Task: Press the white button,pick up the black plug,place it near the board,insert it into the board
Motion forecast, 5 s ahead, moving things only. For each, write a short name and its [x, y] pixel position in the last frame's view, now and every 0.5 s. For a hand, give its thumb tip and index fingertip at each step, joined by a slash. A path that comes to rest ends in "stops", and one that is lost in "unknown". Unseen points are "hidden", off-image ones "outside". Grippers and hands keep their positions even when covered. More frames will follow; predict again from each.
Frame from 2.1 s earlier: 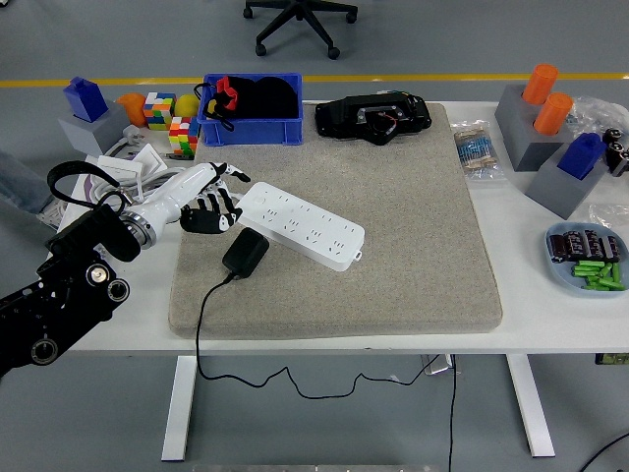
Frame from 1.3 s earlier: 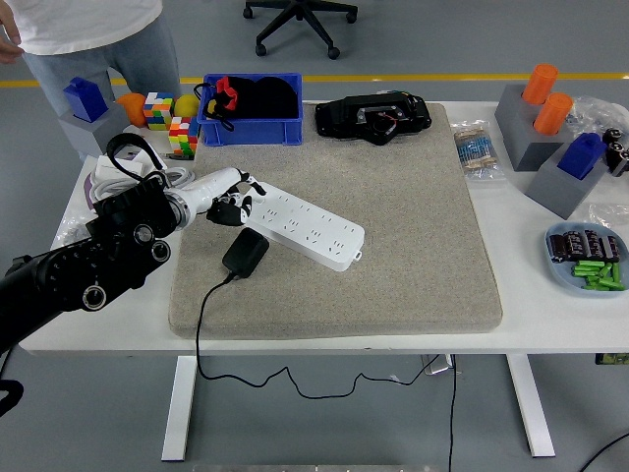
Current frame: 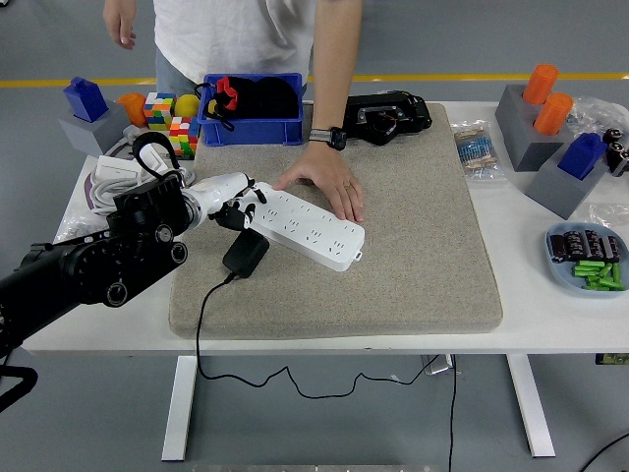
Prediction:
white and black robot hand: [254, 206]/[265, 203] [255, 205]/[266, 203] [252, 196]/[264, 193] [247, 203]/[259, 200] [252, 196]/[264, 193] [259, 185]/[271, 172] [258, 218]/[261, 182] [262, 251]/[252, 195] [268, 267]/[255, 206] [254, 276]/[257, 219] [256, 278]/[257, 229]
human hand on the left: [127, 42]/[132, 47] [129, 50]/[134, 54] [131, 49]/[135, 58] [131, 51]/[135, 57] [133, 55]/[137, 62] [149, 68]/[150, 74] [168, 76]/[165, 81] stops

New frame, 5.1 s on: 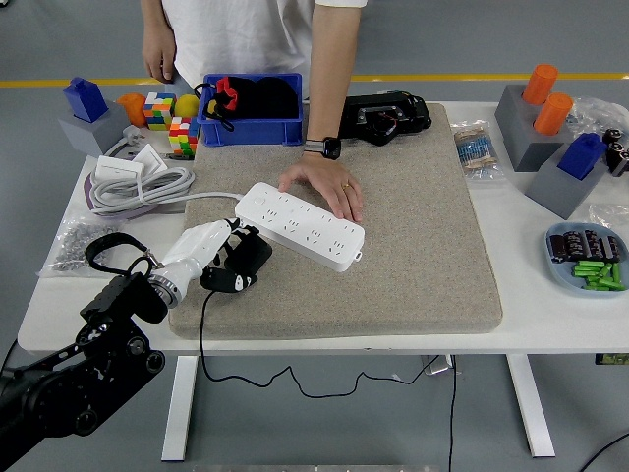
black plug: [248, 256] [250, 253] [256, 232] [260, 216] [254, 214] [256, 218] [250, 215] [251, 217] [255, 219] [256, 213] [250, 207]
white and black robot hand: [257, 278]/[258, 231] [260, 274]/[260, 228] [267, 252]/[266, 207] [271, 235]/[270, 192] [265, 232]/[265, 191] [268, 237]/[268, 195] [263, 234]/[262, 193] [264, 236]/[263, 194] [267, 240]/[265, 197] [269, 234]/[267, 191] [262, 227]/[261, 183]

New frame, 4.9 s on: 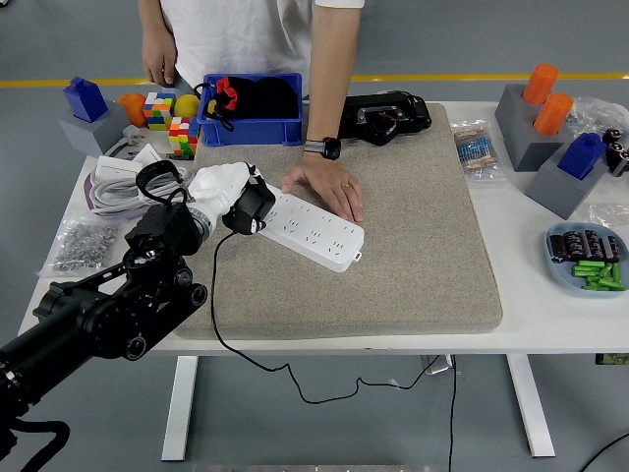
black plug: [252, 206] [242, 212] [252, 214] [254, 216] [259, 212] stops
white and black robot hand: [264, 225]/[263, 182] [252, 232]/[253, 189] [260, 235]/[262, 192] [263, 237]/[265, 194] [269, 233]/[271, 190] [266, 236]/[269, 193] [268, 237]/[272, 194] [272, 236]/[275, 194] [278, 231]/[278, 190] [295, 221]/[278, 181] [294, 224]/[275, 183]
human hand on the left: [169, 83]/[165, 87] [169, 83]/[165, 87] [169, 83]/[165, 87] [170, 83]/[165, 87] [170, 83]/[165, 87] [170, 83]/[165, 87] [170, 83]/[165, 87] [195, 47]/[191, 56] [213, 129]/[204, 147] [218, 175]/[200, 189] [224, 175]/[208, 188]
human hand on the right: [284, 193]/[350, 220] [284, 193]/[350, 220] [284, 193]/[350, 220] [284, 193]/[350, 220] [284, 193]/[350, 220] [284, 193]/[350, 220] [284, 193]/[350, 220] [299, 204]/[351, 221] stops

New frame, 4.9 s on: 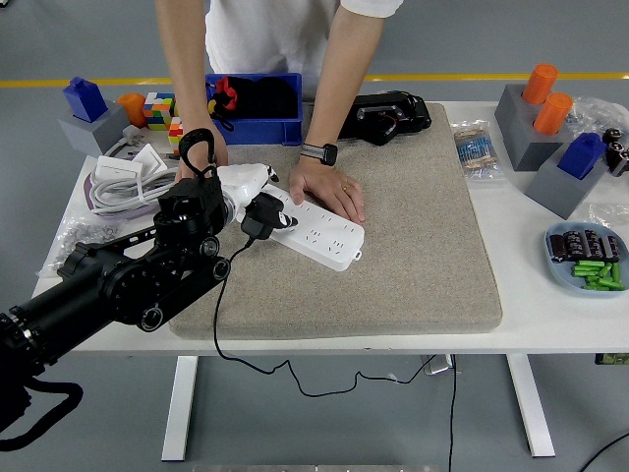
white and black robot hand: [297, 221]/[277, 181] [284, 235]/[264, 192] [276, 240]/[255, 196] [270, 242]/[249, 198] [279, 236]/[263, 195] [282, 234]/[270, 189] [278, 243]/[268, 196] [279, 245]/[268, 201] [286, 239]/[276, 195] [281, 240]/[272, 195] [273, 252]/[263, 205]
human hand on the left: [224, 174]/[207, 188] [225, 179]/[208, 189] [247, 164]/[254, 177] [250, 181]/[272, 203] [256, 162]/[258, 179] [234, 167]/[225, 178] [223, 176]/[218, 183] [226, 175]/[222, 183] stops

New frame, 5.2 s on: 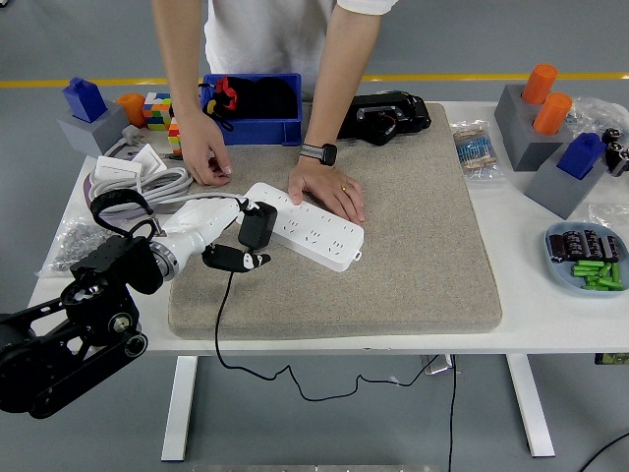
black plug: [258, 225] [258, 225] [260, 222] [262, 218] stops
white and black robot hand: [270, 258]/[259, 208] [277, 255]/[264, 207] [284, 247]/[267, 201] [288, 241]/[273, 196] [292, 238]/[277, 194] [289, 194]/[275, 149] [212, 154]/[191, 115] [125, 128]/[96, 96] [80, 126]/[49, 98] [69, 130]/[39, 102] [55, 129]/[26, 102]
human hand on the left: [229, 172]/[226, 182] [230, 171]/[228, 182] [232, 171]/[229, 181] [233, 170]/[230, 181] [230, 157]/[225, 170] outside outside outside outside outside outside
human hand on the right: [296, 204]/[350, 220] [296, 204]/[350, 220] [296, 204]/[350, 220] [297, 204]/[350, 220] [297, 205]/[351, 220] [306, 195]/[348, 220] outside outside outside outside outside

